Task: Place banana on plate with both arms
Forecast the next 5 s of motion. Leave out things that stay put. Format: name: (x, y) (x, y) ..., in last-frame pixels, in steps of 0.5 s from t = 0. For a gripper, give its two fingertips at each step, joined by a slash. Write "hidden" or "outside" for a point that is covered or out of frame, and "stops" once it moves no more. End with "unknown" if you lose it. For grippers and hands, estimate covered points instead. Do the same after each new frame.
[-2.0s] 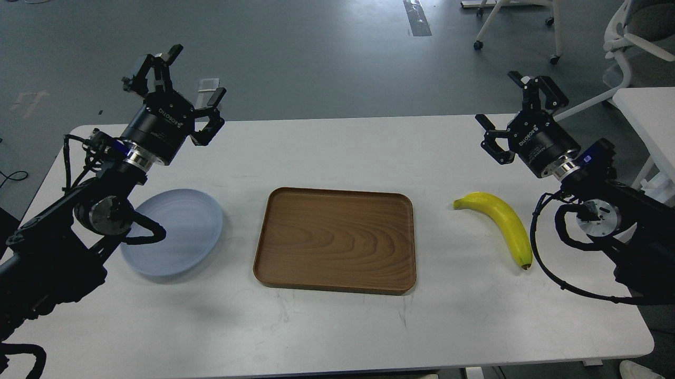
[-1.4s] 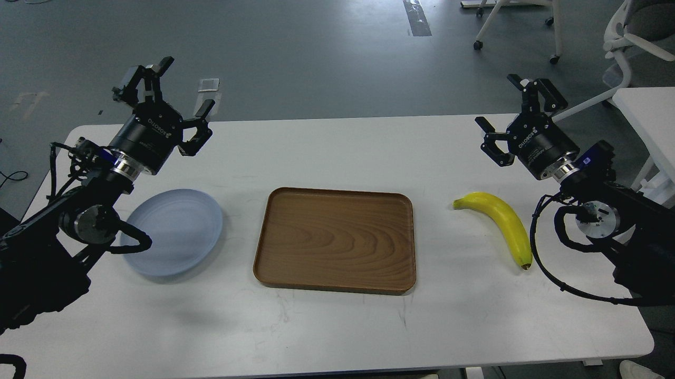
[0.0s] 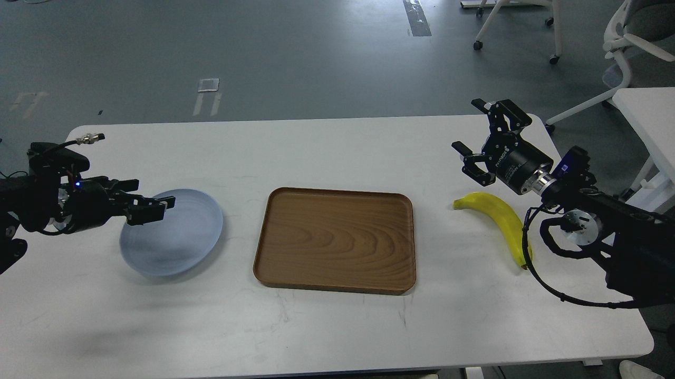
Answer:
light blue plate: (172, 233) (172, 233) (172, 233) (177, 234) (214, 228) (299, 226) (321, 232) (330, 237) (335, 238) stops
robot's left gripper: (175, 200)/(142, 186) (160, 219)/(127, 213) (149, 224)/(131, 223) (138, 224)/(138, 224) (175, 178)/(175, 178) (268, 194)/(268, 194) (289, 202)/(289, 202) (299, 210)/(299, 210) (317, 212)/(288, 203) (305, 103)/(293, 133) (269, 50)/(282, 92)
robot's right gripper: (476, 102)/(456, 142) (477, 101)/(456, 141) (476, 102)/(455, 141) (475, 102)/(455, 142) (478, 102)/(458, 141) (479, 103)/(459, 143) (484, 104)/(464, 144) (491, 106)/(471, 145) (491, 108)/(471, 147) (495, 123)/(498, 157) (507, 189)/(538, 196)

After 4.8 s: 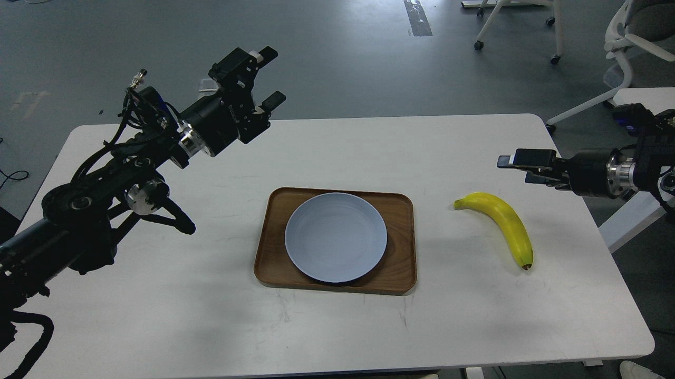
yellow banana: (502, 223) (502, 223) (502, 223) (488, 202) (427, 188) (357, 208) (350, 215) (343, 222) (339, 227) stops
robot's left gripper: (270, 46)/(281, 88) (269, 51)/(282, 93) (270, 54)/(282, 96) (268, 57)/(281, 98) (259, 54)/(272, 95) (253, 51)/(267, 93) (251, 50)/(264, 92) (250, 51)/(264, 93) (246, 50)/(260, 92) (246, 50)/(260, 92) (233, 45)/(253, 88)
robot's right gripper: (501, 162)/(527, 178) (498, 211)/(531, 212) (501, 223)/(515, 222) (504, 222)/(504, 222) (430, 182)/(430, 182) (363, 210)/(364, 209) (349, 225)/(351, 224) (345, 228)/(350, 226) (339, 230)/(358, 223) (344, 210)/(375, 203) (437, 93)/(443, 128)

